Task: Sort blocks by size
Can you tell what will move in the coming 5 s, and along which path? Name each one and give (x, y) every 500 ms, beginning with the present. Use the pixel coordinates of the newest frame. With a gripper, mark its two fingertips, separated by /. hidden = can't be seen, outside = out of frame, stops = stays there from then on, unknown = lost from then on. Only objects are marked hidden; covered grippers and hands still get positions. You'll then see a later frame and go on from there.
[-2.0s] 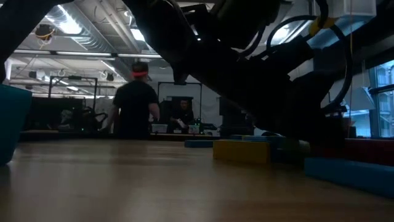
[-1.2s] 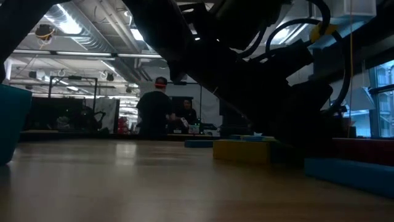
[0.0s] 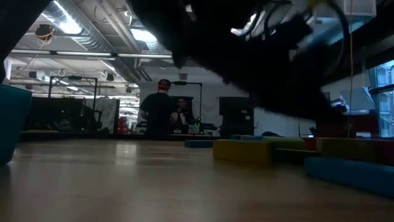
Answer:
red arch block: (347, 126) (287, 60) (138, 29) hidden hidden hidden hidden hidden hidden hidden hidden
robot's left gripper: (327, 122)/(339, 123) (288, 55)/(296, 49) (145, 17)/outside outside outside outside outside outside outside (74, 34)/(65, 28) (107, 37)/(99, 34)
robot's right gripper: outside outside outside outside outside outside outside outside (366, 23)/(351, 35) (308, 84)/(302, 84) (298, 109)/(293, 109)

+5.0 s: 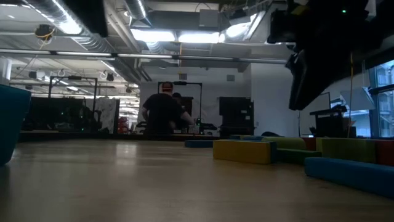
green rounded block: (284, 146) (284, 146) (284, 146) (281, 146) (278, 146) (277, 146) (276, 146) (275, 146) (232, 82) (214, 53) (211, 49)
robot's left gripper: (107, 37)/(99, 34) (136, 44)/(131, 43) (137, 46)/(133, 45) (139, 45)/(135, 43) (140, 45)/(134, 43) (132, 26)/(127, 19) (130, 25)/(125, 17) (129, 24)/(124, 16) (139, 18)/(141, 5) (145, 73)/(143, 66) (185, 75)/(188, 64)
robot's right gripper: (298, 109)/(293, 109) (294, 128)/(287, 124) (292, 144)/(285, 139) (290, 150)/(283, 145) (286, 152)/(279, 148) (282, 152)/(276, 149) (289, 157)/(279, 152) (287, 156)/(280, 153) (241, 84)/(236, 88) (226, 55)/(221, 62) (224, 55)/(220, 62)

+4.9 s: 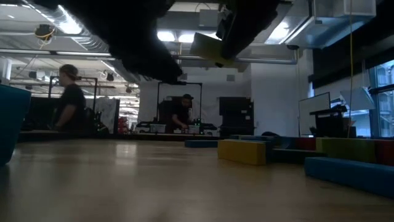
green rounded block: (212, 50) (205, 47) (203, 46) (202, 45) (201, 44) (201, 44) (201, 45) (197, 46) (89, 25) hidden hidden
robot's left gripper: (177, 82)/(180, 75) (199, 56)/(200, 41) (205, 51)/(208, 35) (201, 55)/(203, 47) (203, 50)/(204, 39) (203, 51)/(205, 38) (203, 49)/(204, 40) (201, 51)/(202, 42) (116, 33)/(110, 19) outside outside
robot's right gripper: (225, 55)/(220, 62) (216, 51)/(213, 58) (210, 45)/(207, 53) (211, 46)/(208, 54) (210, 46)/(207, 53) (211, 46)/(208, 54) (211, 46)/(208, 54) (217, 41)/(211, 54) (279, 49)/(263, 59) (276, 52)/(263, 62) (264, 47)/(253, 58)

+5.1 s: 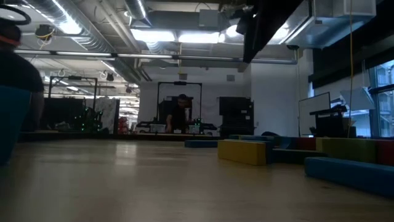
green rectangular block: (347, 152) (347, 152) (347, 152) (347, 152) (347, 152) (347, 152) (348, 151) (285, 109) (239, 75) (216, 58) (213, 58)
robot's left gripper: outside outside (66, 29)/(68, 3) (98, 53)/(104, 36) (96, 74)/(102, 62) (96, 76)/(102, 64) (96, 76)/(102, 64) (118, 60)/(122, 46) (169, 35)/(165, 22) (200, 41)/(203, 28) (200, 53)/(204, 39)
robot's right gripper: (259, 47)/(249, 59) (301, 59)/(289, 69) (364, 101)/(342, 98) (360, 140)/(342, 131) (354, 127)/(338, 122) (355, 149)/(340, 141) (355, 161)/(351, 159) (291, 124)/(287, 124) (217, 76)/(216, 79) (206, 67)/(206, 71) (204, 67)/(204, 70)

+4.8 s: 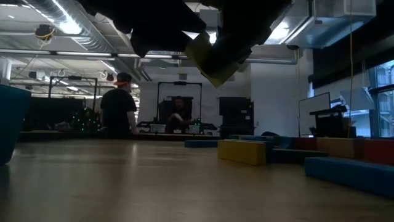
green rectangular block: (215, 59) (211, 57) (210, 55) (206, 50) hidden hidden hidden hidden hidden hidden hidden
robot's left gripper: (200, 49)/(204, 34) (201, 60)/(207, 47) (203, 57)/(206, 50) (193, 44)/(195, 36) (96, 11)/outside outside outside outside outside (145, 52)/(150, 32) (198, 64)/(205, 51)
robot's right gripper: (205, 68)/(204, 71) (201, 64)/(201, 67) (201, 63)/(200, 67) (197, 55)/(197, 64) (231, 52)/(226, 60) (236, 56)/(230, 63) (236, 56)/(231, 63) (239, 58)/(233, 65) (282, 65)/(271, 70) (314, 69)/(307, 73) (355, 102)/(356, 109)

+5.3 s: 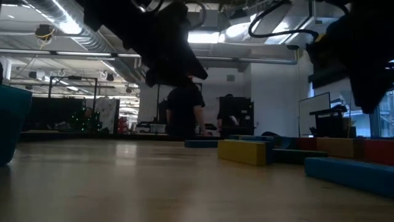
red rectangular block: (382, 152) (382, 152) (382, 152) (382, 152) (382, 152) (378, 151) (312, 85) hidden hidden hidden hidden
robot's left gripper: (198, 90)/(206, 80) (202, 89)/(210, 78) (201, 86)/(208, 73) (200, 85)/(206, 71) (200, 85)/(206, 71) (200, 84)/(206, 71) (177, 66)/(180, 56) (148, 30)/(151, 18) (144, 21)/(146, 6) stops
robot's right gripper: (367, 107)/(374, 114) (392, 129)/outside (380, 144)/(393, 146) (381, 132)/outside (389, 148)/outside outside (336, 109)/(336, 110) outside outside outside outside

